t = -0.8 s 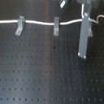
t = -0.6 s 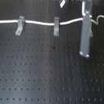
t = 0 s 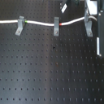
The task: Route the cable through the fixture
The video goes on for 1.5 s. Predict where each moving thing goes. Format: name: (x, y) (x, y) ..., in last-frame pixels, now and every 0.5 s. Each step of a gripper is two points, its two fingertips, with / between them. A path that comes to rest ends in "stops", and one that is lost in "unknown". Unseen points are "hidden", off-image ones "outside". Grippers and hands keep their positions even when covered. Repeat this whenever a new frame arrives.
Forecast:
robot gripper: (86, 21)/(86, 17) (86, 22)/(86, 18) (82, 23)/(82, 19) (81, 25)/(81, 21)

